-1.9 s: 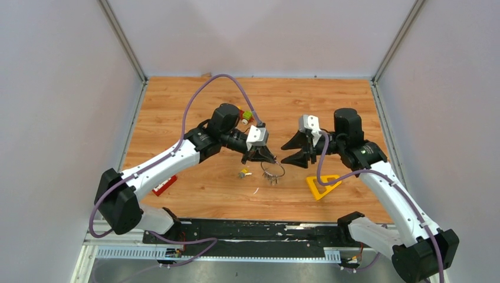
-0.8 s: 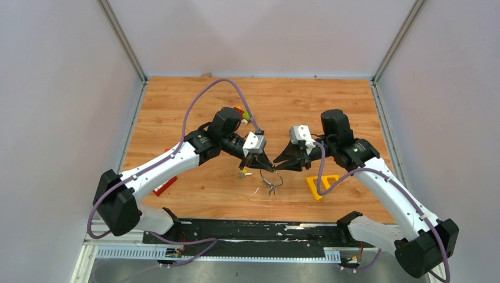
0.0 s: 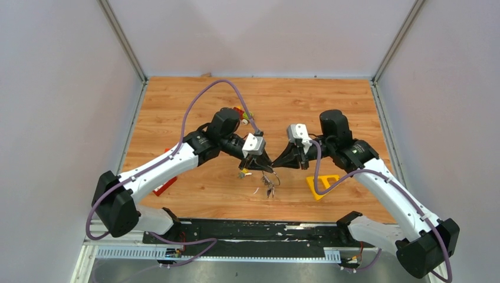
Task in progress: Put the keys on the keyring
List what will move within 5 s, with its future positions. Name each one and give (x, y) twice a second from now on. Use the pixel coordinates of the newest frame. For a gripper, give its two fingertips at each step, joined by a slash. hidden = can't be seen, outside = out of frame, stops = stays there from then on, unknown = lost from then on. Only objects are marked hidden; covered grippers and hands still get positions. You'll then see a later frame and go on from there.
robot's left gripper: (274, 168)/(273, 171) (274, 163)/(272, 168) (274, 164)/(271, 170) (273, 167)/(272, 169) (272, 169)/(272, 169) (269, 174)/(269, 174) (269, 176)/(269, 176) stops

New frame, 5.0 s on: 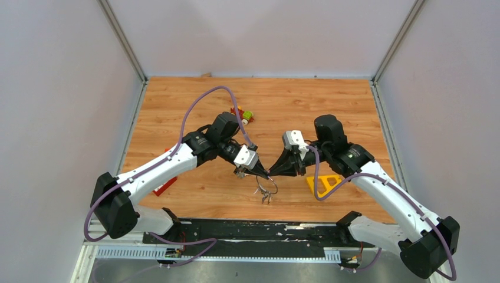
metal keyring with keys: (266, 188) (266, 188) (267, 184) (269, 180) (269, 177) (275, 166) (282, 162) (283, 162) (285, 160) stops
robot's left gripper: (269, 178)/(269, 178) (269, 178)/(269, 178) (269, 178)/(269, 178) (271, 171)/(269, 175) (266, 156)/(262, 168) (243, 141)/(245, 158) (238, 150)/(241, 165) (238, 164)/(241, 177) (236, 166)/(241, 177) (236, 170)/(240, 178) (238, 170)/(240, 176)
robot's right gripper: (269, 174)/(268, 172) (269, 174)/(268, 172) (268, 173)/(268, 172) (269, 170)/(269, 169) (270, 164)/(270, 163) (279, 150)/(280, 149) (287, 144)/(287, 144) stops

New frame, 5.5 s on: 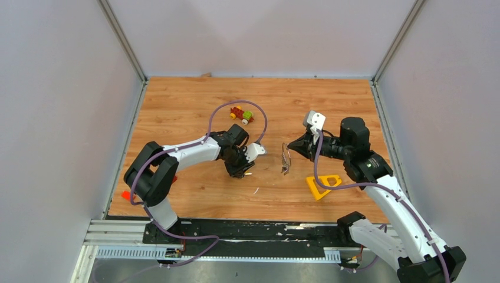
metal keyring with keys: (286, 159) (284, 158) (284, 160) (284, 161) (284, 163) (278, 161) (272, 158) stops
robot's left gripper: (239, 173)/(241, 177) (239, 174)/(240, 177) (238, 175)/(240, 178) (239, 177)/(239, 177) (243, 167)/(243, 167) (250, 161)/(250, 161) (259, 145)/(259, 145) stops
robot's right gripper: (288, 145)/(288, 145) (288, 145)/(288, 145) (288, 146)/(288, 145) (288, 146)/(288, 145) (286, 151)/(286, 150) (281, 156)/(282, 155) (271, 142)/(272, 142) (267, 143)/(267, 143) stops

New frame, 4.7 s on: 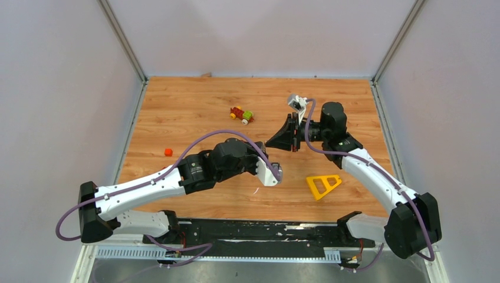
metal keyring with keys: (268, 158) (268, 157) (268, 157) (270, 156) (272, 156) (273, 158) (275, 164) (277, 167) (279, 166) (274, 165) (273, 162)
robot's left gripper: (262, 144)/(262, 144) (262, 143)/(262, 143) (262, 144)/(262, 144) (264, 145)/(264, 145) (260, 143)/(260, 143) (251, 142)/(251, 142) (258, 150)/(258, 150) (237, 165)/(237, 165) (235, 163)/(238, 177) (256, 127)/(258, 150) (273, 142)/(271, 163)
robot's right gripper: (265, 144)/(265, 143) (265, 144)/(265, 144) (264, 145)/(264, 144) (264, 144)/(264, 144) (267, 143)/(267, 142) (272, 144)/(272, 143) (272, 147)/(272, 147) (278, 151)/(278, 150) (279, 151)/(279, 150) (275, 149)/(275, 148) (273, 145)/(274, 145)

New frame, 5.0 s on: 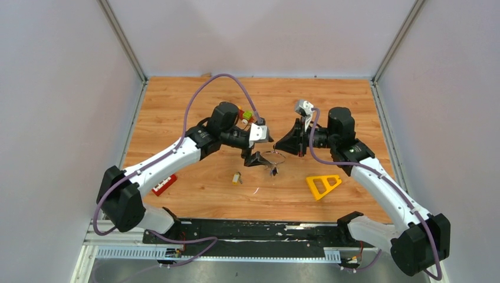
metal keyring with keys: (273, 162) (273, 161) (274, 162) (274, 161) (271, 167) (264, 179) (263, 185) (263, 185) (263, 187) (266, 179) (268, 172)
robot's left gripper: (273, 142)/(271, 163) (279, 143)/(279, 152) (279, 147)/(278, 152) (278, 149)/(278, 153) (277, 155)/(277, 155) (268, 171)/(268, 171) (267, 178)/(267, 178) (267, 179)/(267, 179) (268, 175)/(265, 181) (270, 156)/(267, 166) (270, 155)/(267, 166)
robot's right gripper: (273, 146)/(274, 145) (274, 145)/(274, 145) (274, 144)/(275, 144) (275, 144)/(275, 144) (276, 147)/(276, 145) (279, 164)/(279, 149) (271, 179)/(267, 164) (267, 179)/(265, 173) (264, 171)/(264, 171) (265, 159)/(265, 158) (267, 154)/(267, 153)

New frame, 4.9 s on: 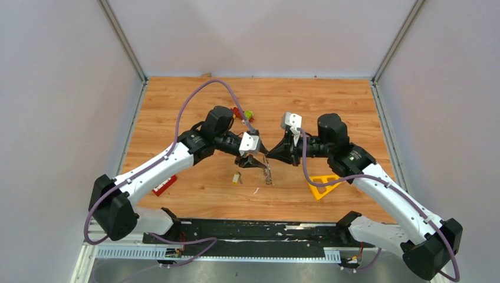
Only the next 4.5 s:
robot's left gripper: (270, 155)/(267, 167) (268, 149)/(268, 156) (269, 152)/(269, 155) stops

